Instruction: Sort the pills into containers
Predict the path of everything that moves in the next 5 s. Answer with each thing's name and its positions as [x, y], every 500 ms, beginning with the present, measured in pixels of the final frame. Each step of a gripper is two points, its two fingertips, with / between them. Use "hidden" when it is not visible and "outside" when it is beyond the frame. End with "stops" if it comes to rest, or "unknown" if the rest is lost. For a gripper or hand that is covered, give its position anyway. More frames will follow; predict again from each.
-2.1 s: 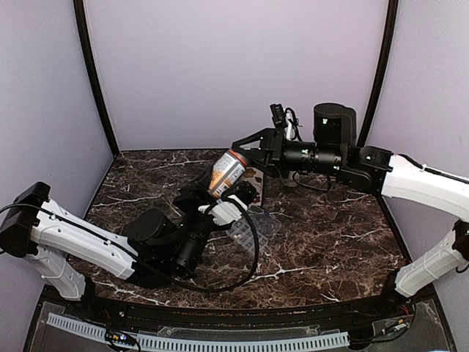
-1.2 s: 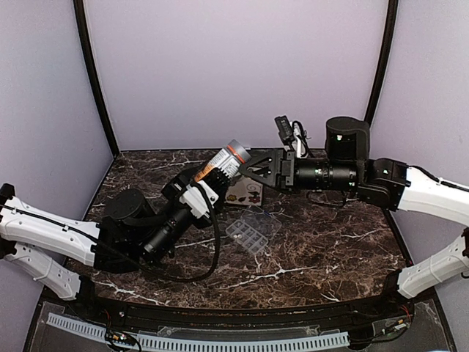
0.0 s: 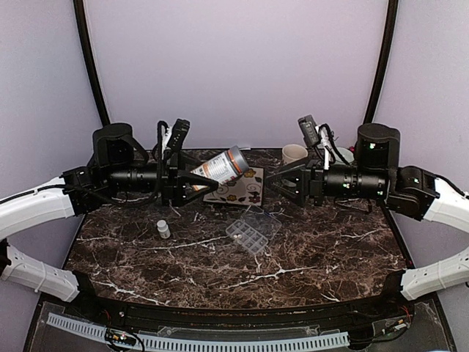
orange-labelled pill bottle with grey cap: [220, 169] [228, 181] [228, 186] [227, 187] [226, 188] [224, 186] [223, 182] [222, 178] [223, 174] [222, 184] [230, 194]
robot's left gripper: [214, 171]/[216, 185] [224, 184]/[219, 192] [227, 191]/[219, 197] [229, 196]/[220, 200] [228, 196]/[218, 200] [227, 181]/[225, 195] [216, 176]/[226, 199] [209, 170]/[224, 190] [209, 166]/[223, 182] [208, 165]/[226, 189] [213, 173]/[235, 212]
robot's right gripper: [265, 183]/[276, 172] [259, 192]/[268, 179] [252, 193]/[259, 179] [247, 194]/[252, 182] [245, 191]/[249, 183] [240, 175]/[246, 174] [232, 172]/[240, 178] [229, 166]/[237, 175] [229, 160]/[237, 169] [229, 163]/[236, 172] [228, 183]/[237, 191]

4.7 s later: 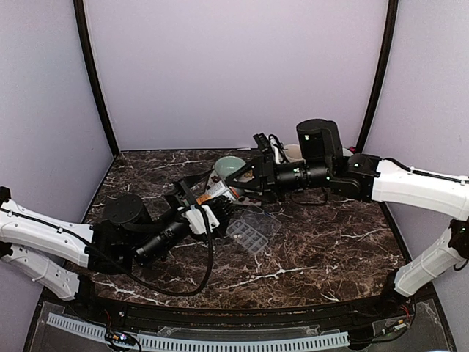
orange-labelled pill bottle with grey cap: [220, 194] [239, 194] [265, 193] [310, 193] [327, 201] stops
robot's left gripper: [213, 170]/[235, 205] [201, 162]/[225, 200] [170, 150]/[195, 164] [162, 172]/[182, 170] [157, 179]/[177, 176] [157, 180]/[177, 177] [157, 180]/[177, 177] [154, 179]/[174, 176] [135, 186]/[154, 178] [118, 192]/[135, 178] [117, 204]/[130, 190]
robot's right gripper: [227, 182]/[236, 191] [232, 181]/[242, 188] [271, 179]/[285, 182] [316, 183]/[331, 184] [323, 195]/[337, 194] [321, 192]/[335, 191] [319, 191]/[338, 189] [321, 178]/[343, 177] [264, 165]/[286, 159] [194, 194]/[213, 183] [163, 218]/[181, 206]

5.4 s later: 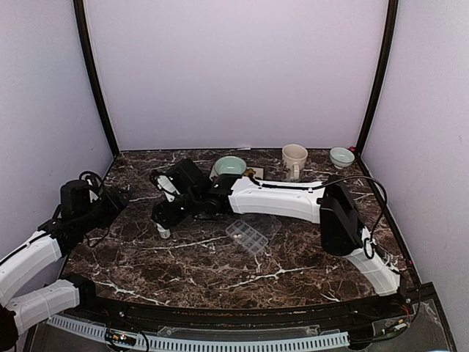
small white pill bottle: [163, 230] [163, 230] [163, 230] [163, 230] [163, 230] [163, 230] [163, 230] [163, 230] [168, 228] [186, 217] [203, 199]
robot's left gripper: [118, 207]/[130, 193] [119, 208]/[130, 193] [118, 206]/[130, 192] [118, 205]/[129, 191] [118, 206]/[129, 191] [119, 207]/[129, 193] [118, 209]/[129, 194] [118, 210]/[128, 195] [122, 212]/[132, 197] [136, 207]/[142, 194] [163, 194]/[163, 185]
robot's right gripper: [153, 219]/[170, 206] [152, 224]/[168, 212] [153, 224]/[169, 213] [154, 225]/[168, 215] [155, 227]/[168, 217] [155, 228]/[166, 220] [156, 228]/[164, 223] [157, 226]/[163, 222] [161, 227]/[167, 222] [185, 204]/[191, 202] [206, 181]/[211, 181]

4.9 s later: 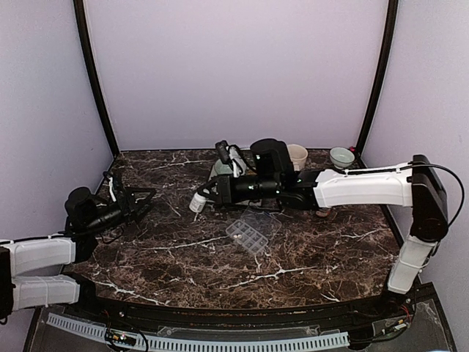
small white pill bottle: [199, 201] [216, 191] [227, 183] [230, 180] [229, 181] [228, 181] [228, 180] [229, 179] [229, 178] [228, 179] [227, 183]
robot's left gripper: [154, 202]/[155, 191] [187, 190]/[184, 182] [212, 184]/[205, 178] [223, 189]/[214, 185] [225, 184]/[217, 180] [227, 183]/[220, 179] [227, 182]/[223, 179] [227, 181]/[224, 180] stops
robot's right gripper: [200, 190]/[205, 190] [226, 171]/[230, 172] [236, 172]/[238, 174] [238, 167]/[240, 170] [236, 171]/[238, 174] [237, 169]/[238, 172] [236, 169]/[237, 172] [237, 168]/[238, 171] [236, 168]/[237, 172] [236, 169]/[237, 173] [234, 174]/[237, 179]

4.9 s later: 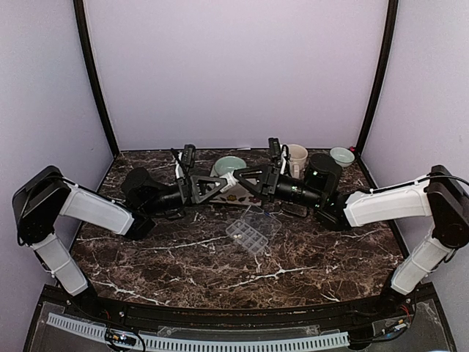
small white pill bottle: [227, 182] [228, 186] [229, 193] [230, 194] [230, 194] [229, 193] [227, 192] [224, 198] [219, 200] [216, 201] [215, 201]
robot's left gripper: [227, 184]/[225, 182] [224, 188]/[223, 187] [225, 196]/[224, 196] [226, 197]/[224, 198] [226, 195]/[224, 195] [226, 195]/[224, 196] [225, 194]/[222, 194] [222, 199]/[217, 197] [217, 203]/[211, 199] [217, 203]/[211, 199] [214, 203]/[206, 201]
robot's right gripper: [234, 173]/[237, 178] [236, 176]/[241, 180] [236, 182]/[243, 185] [238, 188]/[244, 190] [237, 191]/[242, 194] [237, 192]/[239, 194] [234, 193]/[237, 192] [232, 202]/[236, 196] [227, 206]/[232, 195] [227, 207]/[233, 195] [235, 216]/[248, 192]

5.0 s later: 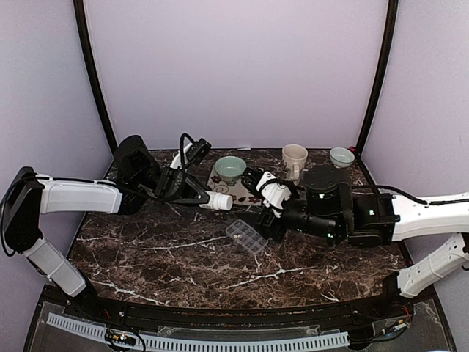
small white pill bottle: [215, 201] [223, 189] [224, 188] [225, 189] [226, 189] [227, 186] [228, 183] [229, 188] stops
robot's left gripper: [215, 203]/[208, 201] [220, 190]/[215, 192] [220, 189]/[218, 193] [221, 188]/[220, 193] [222, 187]/[220, 191] [223, 187]/[221, 192] [224, 184]/[222, 189] [227, 192]/[223, 191] [226, 191]/[220, 188] stops
robot's right gripper: [237, 213]/[251, 190] [259, 175]/[269, 171] [245, 182]/[250, 186] [239, 181]/[244, 188] [237, 181]/[241, 189] [234, 182]/[237, 188] [234, 181]/[236, 184] [237, 190]/[240, 185] [236, 190]/[239, 180] stops

